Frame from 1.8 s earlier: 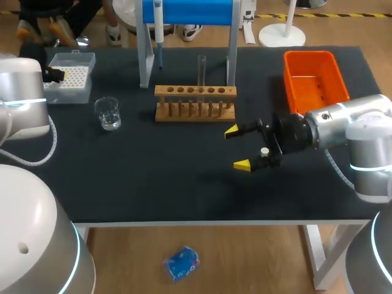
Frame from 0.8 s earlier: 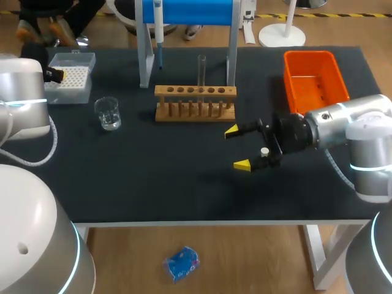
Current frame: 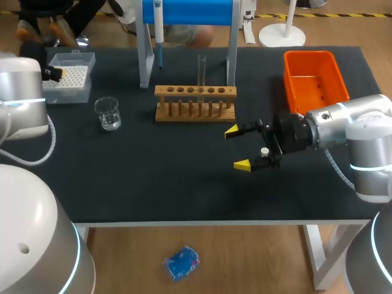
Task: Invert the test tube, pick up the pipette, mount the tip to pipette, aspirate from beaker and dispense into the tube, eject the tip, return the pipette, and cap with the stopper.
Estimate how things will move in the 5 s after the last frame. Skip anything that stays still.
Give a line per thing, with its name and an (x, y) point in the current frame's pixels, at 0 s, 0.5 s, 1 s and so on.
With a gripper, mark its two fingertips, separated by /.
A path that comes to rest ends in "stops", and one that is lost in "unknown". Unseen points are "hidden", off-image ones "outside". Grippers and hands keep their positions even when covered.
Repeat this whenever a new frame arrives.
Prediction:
translucent blue pipette tip: (63, 79) (62, 76) (62, 73) (63, 69) (64, 65) (70, 63) (93, 74) (118, 85) (148, 96) (172, 105) (177, 104)
robot's left gripper: (62, 71)/(64, 71) (61, 69)/(63, 69) (60, 66)/(62, 67) (59, 60)/(61, 61) (57, 55)/(59, 56) (70, 51)/(71, 52) (102, 64)/(103, 66) (116, 78)/(116, 80) (145, 92)/(146, 94) (179, 96)/(180, 97) (181, 94)/(181, 96)

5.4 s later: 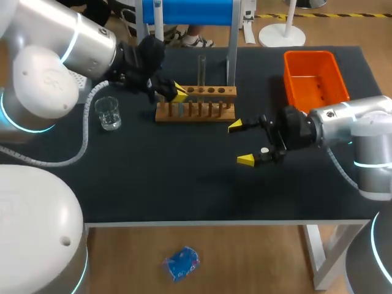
translucent blue pipette tip: (181, 104) (198, 115) (215, 127) (217, 127) (218, 127) (218, 127) (218, 127) (218, 127) (218, 127) (218, 127) (218, 132)
robot's left gripper: (185, 94)/(185, 96) (204, 109)/(204, 111) (220, 118)/(220, 120) (223, 118)/(223, 120) (223, 118)/(223, 120) (223, 118)/(223, 120) (223, 118)/(223, 120) (223, 118)/(223, 120) (223, 117)/(223, 119) (222, 117)/(223, 119) (213, 88)/(219, 108)
robot's right gripper: (235, 159)/(226, 132) (235, 159)/(226, 132) (235, 159)/(226, 132) (235, 159)/(226, 132) (227, 148)/(220, 123) (217, 147)/(211, 126) (210, 136)/(208, 124) (208, 131)/(206, 123) (207, 128)/(207, 126) (206, 129)/(206, 127) (208, 133)/(208, 131)

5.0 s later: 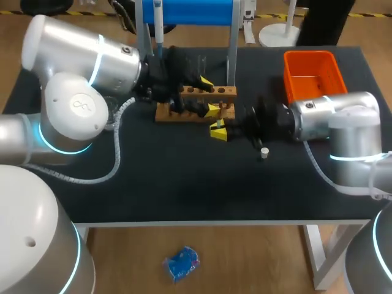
translucent blue pipette tip: (218, 132) (233, 139) (249, 142) (255, 143) stops
robot's left gripper: (213, 88)/(219, 108) (185, 67)/(200, 87) (167, 58)/(187, 73) (169, 59)/(189, 75) (147, 44)/(172, 53) (146, 29)/(172, 36) (146, 24)/(174, 31) (144, 23)/(173, 30) (147, 20)/(171, 23) (153, 19)/(165, 21) (152, 18)/(165, 20)
robot's right gripper: (208, 133)/(208, 131) (222, 140)/(222, 138) (242, 144)/(242, 142) stops

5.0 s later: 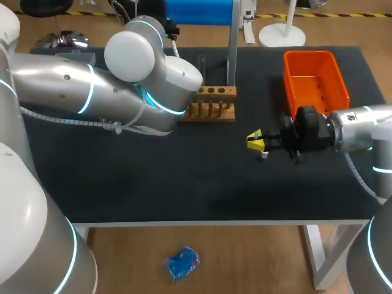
white and blue pipette: hidden hidden hidden hidden hidden hidden hidden hidden (166, 20) (175, 29) (185, 39)
robot's left gripper: (152, 18)/(166, 20) (152, 16)/(164, 18) (152, 15)/(164, 16) (153, 15)/(164, 17) (153, 13)/(162, 14) (153, 10)/(161, 11) outside outside outside (174, 8)/(182, 12) (186, 24)/(192, 29)

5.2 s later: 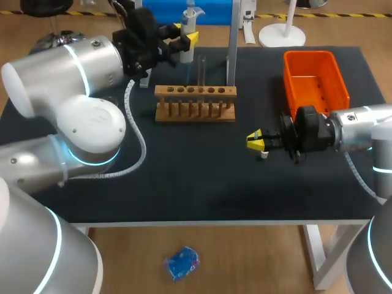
translucent blue pipette tip: (255, 143) (255, 143) (255, 143) (255, 143) (255, 143) (255, 143) (249, 138) (233, 128) (221, 122) (218, 119) (217, 116)
white and blue pipette: (188, 42) (195, 50) (196, 51) (209, 61) (225, 64) (225, 62) stops
robot's left gripper: (191, 27)/(197, 33) (202, 36)/(207, 42) (202, 35)/(206, 41) (215, 44)/(219, 51) (231, 47)/(235, 54) stops
robot's right gripper: (245, 144)/(245, 141) (245, 144)/(245, 141) (245, 144)/(245, 141) (245, 144)/(245, 141) (245, 144)/(245, 141) (245, 144)/(245, 141) (242, 140)/(242, 138) (222, 126)/(222, 124) (211, 122)/(211, 120) (208, 119)/(207, 117) (207, 116)/(207, 114)

